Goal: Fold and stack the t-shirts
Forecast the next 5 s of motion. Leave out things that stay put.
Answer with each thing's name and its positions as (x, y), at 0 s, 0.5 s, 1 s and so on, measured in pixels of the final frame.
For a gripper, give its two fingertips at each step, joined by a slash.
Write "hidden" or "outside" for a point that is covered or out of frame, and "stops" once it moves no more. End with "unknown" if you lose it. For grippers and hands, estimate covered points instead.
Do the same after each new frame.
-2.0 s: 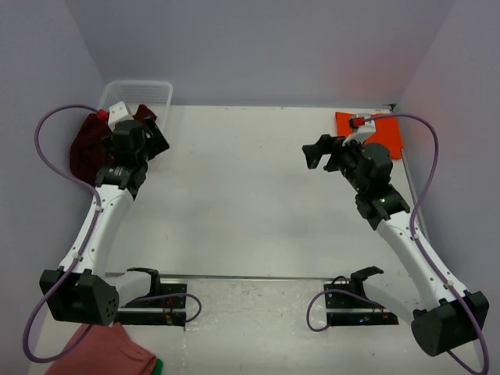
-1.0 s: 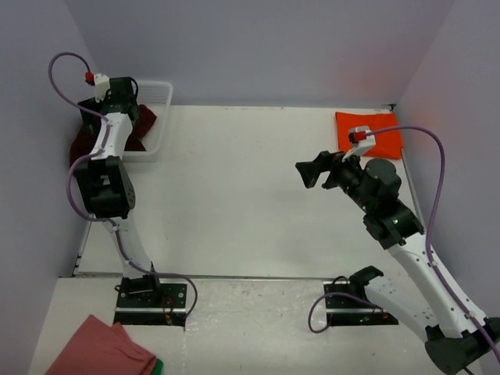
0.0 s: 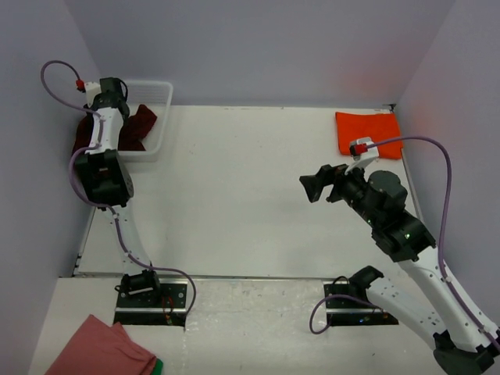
dark red t-shirt: (109, 141) (144, 106) (197, 139) (218, 197) (231, 189) (240, 184) (240, 184) (239, 181) (235, 173) (259, 146) (268, 139)
robot's left gripper: (94, 133)/(94, 133) (132, 56)/(132, 56) (161, 77)/(161, 77) (234, 174)/(234, 174) (230, 134)/(230, 134) (226, 148)/(226, 148) (226, 150)/(226, 150) (226, 150)/(226, 150) (223, 147)/(223, 147) (203, 125)/(203, 125) (180, 127)/(180, 127)
robot's right gripper: (301, 176)/(327, 169) (300, 175)/(326, 169) (308, 169)/(337, 168) (267, 202)/(293, 195) (244, 259)/(258, 252) (266, 228)/(283, 226) (278, 229)/(294, 229) (284, 230)/(287, 230) (287, 194)/(287, 194) (335, 107)/(335, 107) (404, 91)/(404, 91)

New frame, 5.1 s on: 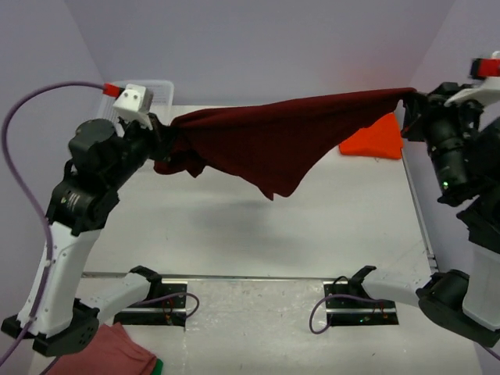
dark red t-shirt: (270, 138) (265, 174) (286, 184) (295, 187) (295, 187) (295, 188) (296, 188) (296, 188) (296, 188) (294, 189) (289, 191)
robot's left gripper: (178, 128)/(178, 128) (197, 127)/(197, 127) (216, 172)/(225, 174) (249, 201)/(262, 209) (292, 229)/(301, 239) (327, 233)/(336, 243) (326, 238)/(334, 247) (321, 234)/(328, 240) (320, 235)/(322, 236) (297, 235)/(297, 235) (266, 226)/(283, 233)
robot's right gripper: (411, 89)/(411, 89) (386, 117)/(386, 117) (346, 139)/(346, 139) (337, 143)/(337, 143) (338, 143)/(338, 143) (340, 145)/(340, 145) (343, 146)/(343, 146) (343, 146)/(343, 146) (344, 147)/(344, 147) (343, 147)/(343, 147) (339, 149)/(339, 149)

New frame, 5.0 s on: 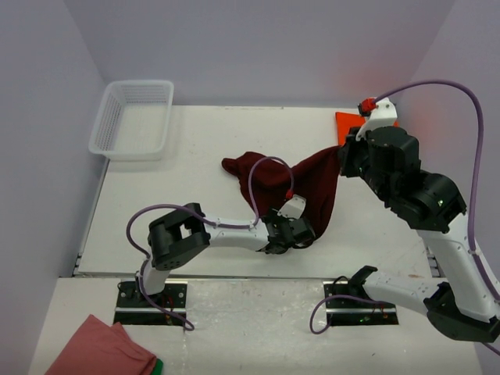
dark red t-shirt: (289, 191) (287, 192) (285, 192) (286, 198) (224, 198) (252, 187) (258, 190) (274, 182) (251, 174) (197, 169) (189, 197)
robot's left gripper: (268, 226)/(284, 233) (264, 235)/(278, 241) (270, 243)/(270, 243) (237, 198)/(237, 198) (132, 146)/(132, 146) (195, 152)/(195, 152) (179, 139)/(179, 139) (124, 97)/(124, 97) (88, 62)/(88, 62) (30, 54)/(30, 54) outside
robot's right gripper: (339, 149)/(339, 149) (335, 152)/(335, 152) (334, 153)/(334, 153) (333, 140)/(333, 140) (373, 116)/(373, 116) (361, 126)/(361, 126) (363, 133)/(363, 133) (454, 120)/(454, 120) (445, 120)/(445, 120) (414, 146)/(414, 146) (418, 192)/(418, 192)

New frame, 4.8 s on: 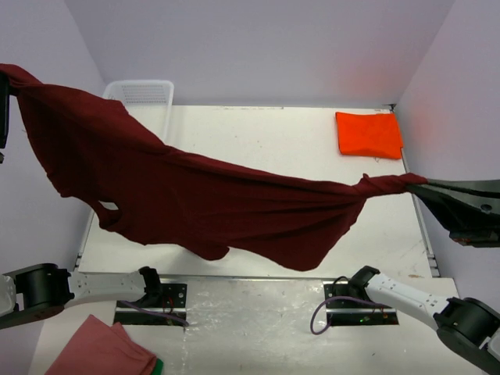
dark red t-shirt: (186, 185) (191, 209) (210, 198) (228, 187) (237, 181) (237, 180) (237, 180) (237, 180) (237, 180) (237, 180) (235, 183)
robot's left gripper: (1, 64)/(1, 64) (45, 57)/(45, 57) (234, 107)/(234, 107) (198, 107)/(198, 107) (190, 89)/(202, 91) (217, 100)/(217, 100) (220, 139)/(220, 139) (222, 141)/(222, 141) (296, 160)/(296, 160) (308, 181)/(308, 181) (290, 191)/(290, 191)
robot's right gripper: (411, 174)/(411, 174) (386, 172)/(386, 172) (303, 116)/(303, 116) (316, 132)/(316, 132) (303, 107)/(326, 104) (322, 143)/(338, 143) (322, 175)/(335, 177) (323, 170)/(335, 172) (325, 159)/(325, 159) (332, 149)/(332, 149) (321, 164)/(321, 164)

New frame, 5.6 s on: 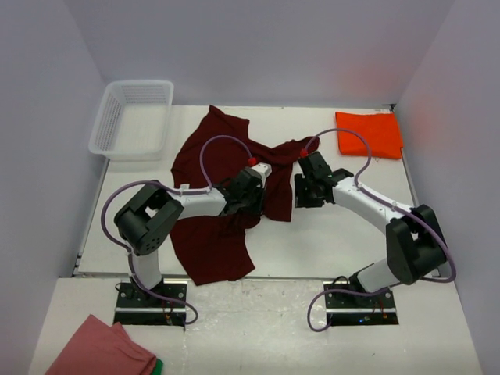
dark red t-shirt: (227, 193) (227, 193) (227, 193) (227, 193) (227, 192) (229, 193) (233, 191) (239, 185) (241, 179) stops
robot's left gripper: (263, 209)/(263, 209) (262, 212)/(262, 212) (262, 213)/(262, 213) (262, 214)/(262, 214) (255, 202)/(255, 202) (229, 206)/(229, 206) (224, 215)/(224, 215) (237, 177)/(237, 177) (215, 189)/(224, 189) (202, 229)/(208, 229) (210, 247)/(219, 247)
robot's right gripper: (296, 205)/(304, 205) (282, 217)/(289, 216) (281, 221)/(287, 221) (276, 222)/(276, 222) (282, 219)/(282, 219) (285, 208)/(285, 208) (294, 211)/(294, 211) stops

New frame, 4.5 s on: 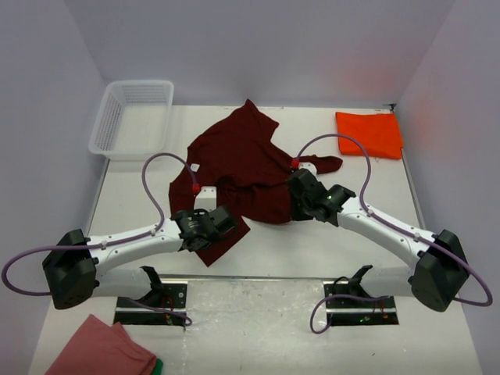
dark red t-shirt: (240, 178) (240, 178) (240, 178) (241, 179) (243, 178) (245, 174) (247, 170) (264, 153) (235, 133) (233, 168) (240, 197)
robot's left gripper: (202, 231)/(208, 231) (210, 248)/(219, 248) (203, 261)/(212, 261) (207, 260)/(217, 259) (204, 262)/(214, 261) (207, 263)/(207, 263) (217, 226)/(217, 226) (176, 128)/(176, 128) (82, 50)/(82, 50) (38, 21)/(38, 21) (197, 38)/(197, 38)
robot's right gripper: (294, 214)/(294, 214) (294, 214)/(294, 214) (294, 215)/(294, 215) (295, 214)/(295, 214) (296, 215)/(296, 215) (298, 215)/(298, 215) (299, 200)/(299, 200) (335, 115)/(335, 115) (397, 75)/(397, 75) (429, 96)/(429, 96) (341, 113)/(341, 113)

